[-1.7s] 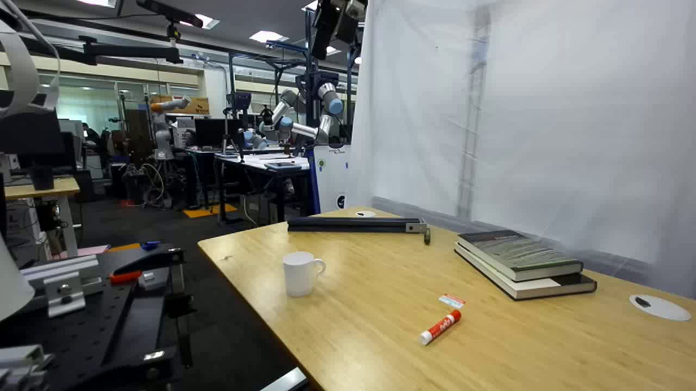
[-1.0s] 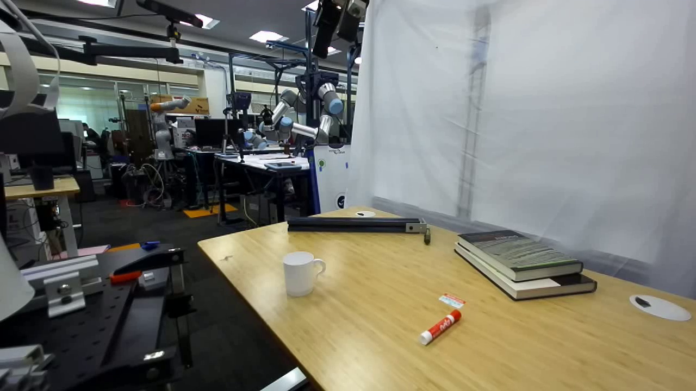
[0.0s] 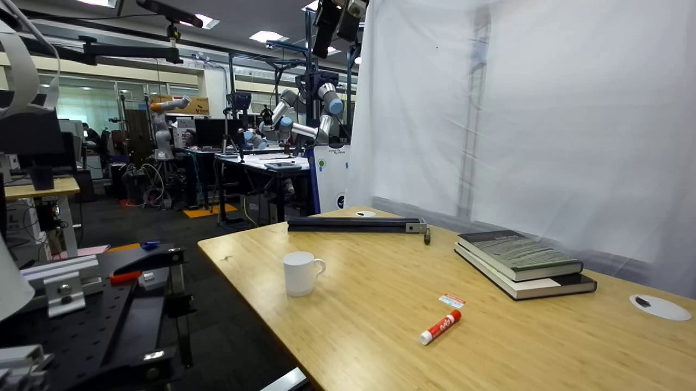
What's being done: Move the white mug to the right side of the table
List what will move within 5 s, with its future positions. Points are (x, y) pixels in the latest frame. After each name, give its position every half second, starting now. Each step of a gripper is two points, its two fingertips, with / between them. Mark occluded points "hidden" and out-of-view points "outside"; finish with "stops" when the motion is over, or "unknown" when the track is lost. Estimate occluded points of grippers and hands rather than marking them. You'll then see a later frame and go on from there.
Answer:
gripper: (349, 40)/(322, 56) (349, 40)/(322, 56) (349, 40)/(322, 56) (349, 40)/(322, 56) (346, 44)/(319, 59) (325, 91)/(300, 97) (321, 130)/(297, 129) (325, 170)/(300, 164) (335, 197)/(306, 189) (346, 199)/(315, 193) (347, 222)/(318, 214)

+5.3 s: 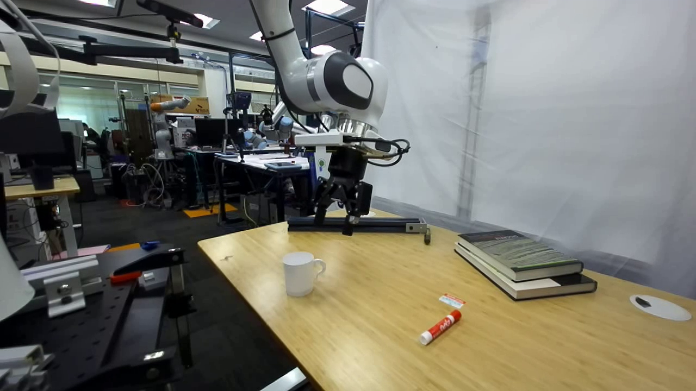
gripper: (347, 235)/(320, 226) (351, 232)/(324, 225) (351, 233)/(324, 225) (340, 251)/(312, 241) (338, 257)/(305, 247) (337, 256)/(304, 248) (341, 252)/(309, 246) (337, 264)/(305, 256) (343, 261)/(311, 254) (343, 267)/(311, 259) (339, 273)/(306, 264)

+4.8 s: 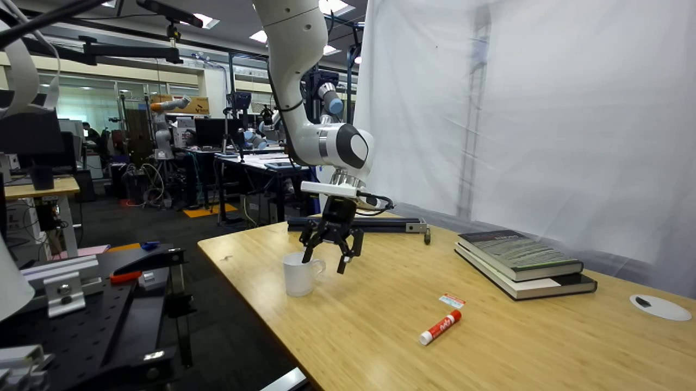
white mug: (301, 274) (301, 274) (301, 274) (301, 274) (302, 273) (304, 271) (306, 270) (310, 266) (321, 254) (344, 232) (351, 241)
gripper: (340, 273)/(307, 264) (339, 273)/(306, 264) (339, 273)/(306, 264) (339, 273)/(306, 264) (335, 273)/(303, 264) (329, 265)/(298, 257) (325, 267)/(308, 264) (319, 266)/(318, 266) (332, 254)/(331, 254) (353, 229)/(352, 229) (342, 253)/(341, 252)

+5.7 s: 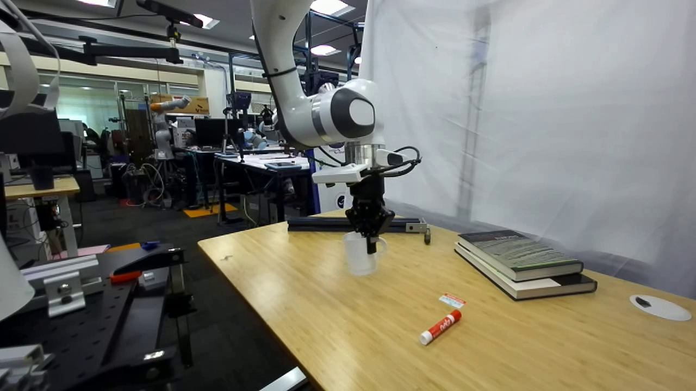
white mug: (362, 253) (372, 251) (381, 258) (387, 265) (391, 271) (395, 277) (394, 283) (392, 287) (392, 288) stops
gripper: (371, 252)/(370, 252) (381, 253)/(380, 253) (391, 260)/(390, 260) (395, 269)/(394, 269) (401, 279)/(400, 278) (404, 282)/(403, 282) (401, 288)/(400, 287) (399, 292)/(398, 291) (400, 293)/(399, 292) (399, 298)/(396, 295) (405, 303)/(388, 289)

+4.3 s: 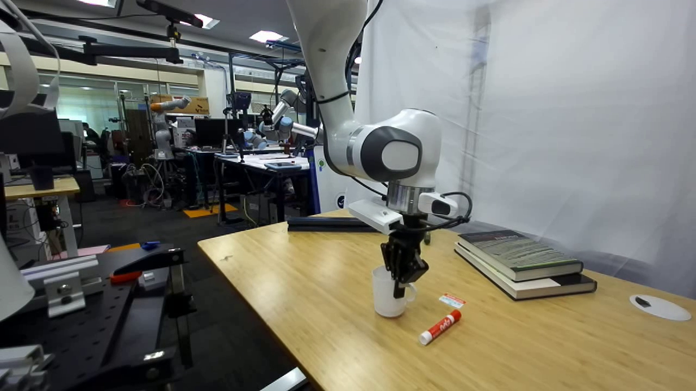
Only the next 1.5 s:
gripper: (398, 297)/(397, 296) (404, 301)/(392, 290) (408, 304)/(384, 284) (415, 273)/(389, 257)

